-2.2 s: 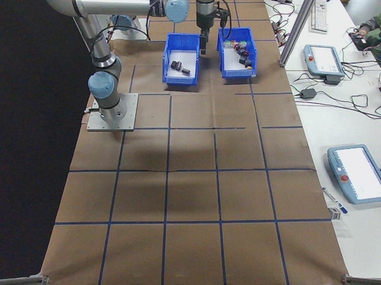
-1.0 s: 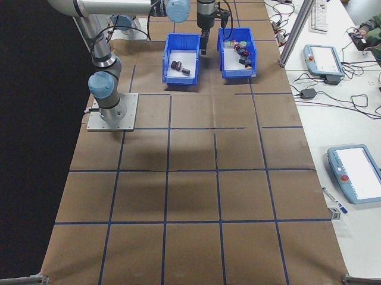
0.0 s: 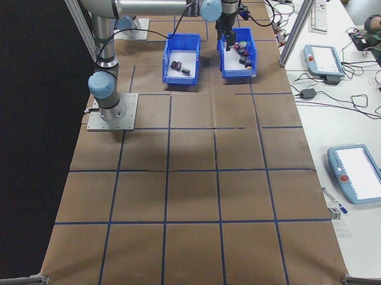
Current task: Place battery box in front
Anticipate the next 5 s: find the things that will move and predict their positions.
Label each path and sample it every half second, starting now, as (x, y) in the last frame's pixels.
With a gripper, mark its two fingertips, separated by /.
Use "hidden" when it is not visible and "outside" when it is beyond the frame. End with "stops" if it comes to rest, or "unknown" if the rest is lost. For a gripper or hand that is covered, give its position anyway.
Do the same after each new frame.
blue bin with dark cylindrical batteries: (181, 60) (181, 60) (181, 60) (181, 60) (181, 60) (182, 60) (183, 61) (189, 53) (194, 46) (200, 39) (215, 41)
blue bin with colourful push buttons: (237, 53) (237, 53) (237, 53) (237, 53) (237, 53) (237, 53) (237, 53) (247, 60) (257, 67) (266, 74) (248, 82)
left gripper: outside outside (169, 22)/(184, 24) (165, 32)/(181, 34) (161, 43)/(177, 43) (161, 50)/(174, 50) (166, 51)/(173, 52) (171, 42)/(176, 43) (175, 33)/(180, 33) (180, 25)/(184, 25) (195, 29)/(198, 29)
right gripper: (221, 42)/(229, 50) (222, 33)/(236, 37) (222, 28)/(240, 29) (219, 34)/(236, 35) (216, 40)/(233, 41) (215, 45)/(229, 45) (219, 48)/(226, 48) (228, 54)/(233, 54) (237, 60)/(242, 60) (245, 66)/(249, 66) (227, 72)/(230, 72)

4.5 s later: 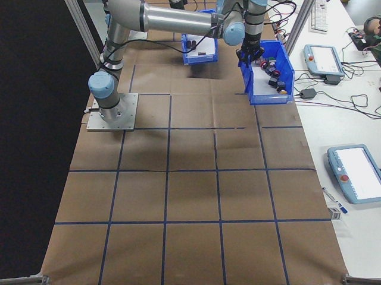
blue bin with dark cylindrical batteries: (199, 39) (214, 41) (228, 44) (241, 47) (241, 55) stops
blue bin with colourful push buttons: (267, 74) (249, 81) (231, 89) (213, 95) (201, 93) (194, 85) (190, 75) (186, 65) stops
left gripper: (180, 24)/(183, 24) (194, 29)/(198, 29) (209, 33)/(212, 33) (222, 38)/(225, 38) (222, 44)/(228, 44) outside outside outside outside outside outside
right gripper: (246, 65)/(249, 65) (228, 72)/(231, 72) (209, 78)/(213, 78) (192, 84)/(195, 84) (181, 82)/(185, 82) (175, 75)/(179, 75) (171, 65)/(174, 65) (167, 56)/(170, 56) (165, 54)/(170, 55) (164, 51)/(172, 52) (164, 45)/(179, 45)

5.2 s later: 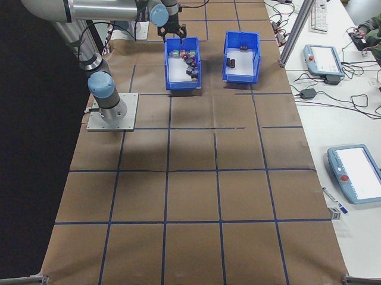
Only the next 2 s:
right gripper: (164, 42)/(182, 43) (183, 46)/(192, 49) (201, 50)/(203, 55) (207, 52)/(207, 56) (209, 53)/(209, 56)

